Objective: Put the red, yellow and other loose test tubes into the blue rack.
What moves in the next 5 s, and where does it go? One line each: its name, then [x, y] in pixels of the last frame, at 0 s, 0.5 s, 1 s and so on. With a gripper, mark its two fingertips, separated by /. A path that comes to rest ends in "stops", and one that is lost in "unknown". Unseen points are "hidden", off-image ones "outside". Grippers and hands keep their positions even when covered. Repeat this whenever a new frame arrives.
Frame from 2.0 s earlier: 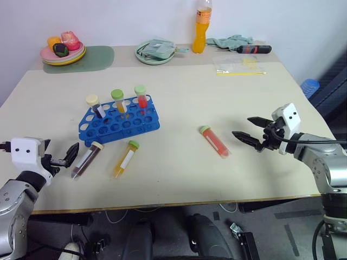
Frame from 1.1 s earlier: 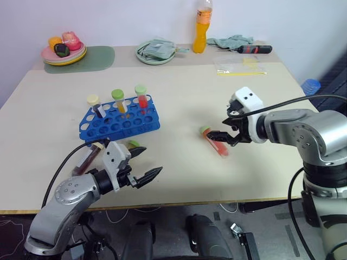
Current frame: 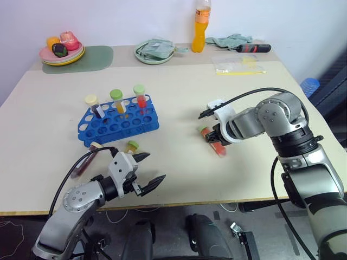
red test tube with light green cap: [214, 141] [151, 93] [142, 100] [141, 102] [139, 104] [140, 105] [143, 113] [146, 113] [143, 114] [147, 114] [150, 113]
yellow test tube with green cap: [125, 159] [123, 160] [123, 160] [123, 160] [123, 160] [123, 160] [123, 160] [125, 159] [123, 160] [122, 150] [109, 103]
left gripper: [150, 153]/[166, 175] [112, 135]/[133, 147] [100, 133]/[124, 143] [95, 133]/[120, 143] [95, 129]/[122, 139] [100, 129]/[125, 139] [98, 132]/[124, 141] [106, 136]/[129, 145] [116, 154]/[134, 161] [117, 149]/[127, 152] [105, 105]/[115, 104]
right gripper: [206, 138]/[215, 133] [143, 94]/[157, 87] [133, 98]/[145, 92] [133, 100]/[144, 94] [130, 101]/[141, 95] [131, 103]/[142, 97] [128, 111]/[144, 97] [142, 123]/[154, 102] [170, 166]/[167, 134] [169, 169]/[168, 138] [172, 163]/[176, 135]

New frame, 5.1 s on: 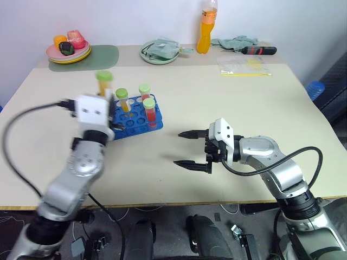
yellow test tube with green cap: [106, 94] [127, 108] [127, 110] [127, 111] [127, 118] [127, 118] [123, 118] [124, 118] [127, 118] stops
dark brown test tube with cream cap: hidden [91, 158] [91, 158] [91, 158] [91, 158] [90, 158] [88, 160] [88, 150] [88, 110] [98, 111] [102, 115]
left gripper: [103, 96]/[112, 94] [121, 107]/[133, 108] [122, 108]/[133, 108] [120, 107]/[135, 108] [105, 100]/[133, 105] [65, 88]/[99, 93] [74, 148]/[88, 161] [84, 145]/[95, 150] [83, 105]/[95, 107] [92, 107]/[105, 108] [95, 111]/[110, 112]
right gripper: [173, 161]/[177, 135] [173, 156]/[183, 135] [173, 155]/[182, 134] [172, 154]/[182, 133] [170, 155]/[180, 133] [167, 156]/[177, 134] [166, 158]/[174, 136] [167, 159]/[176, 136] [166, 159]/[176, 136] stops

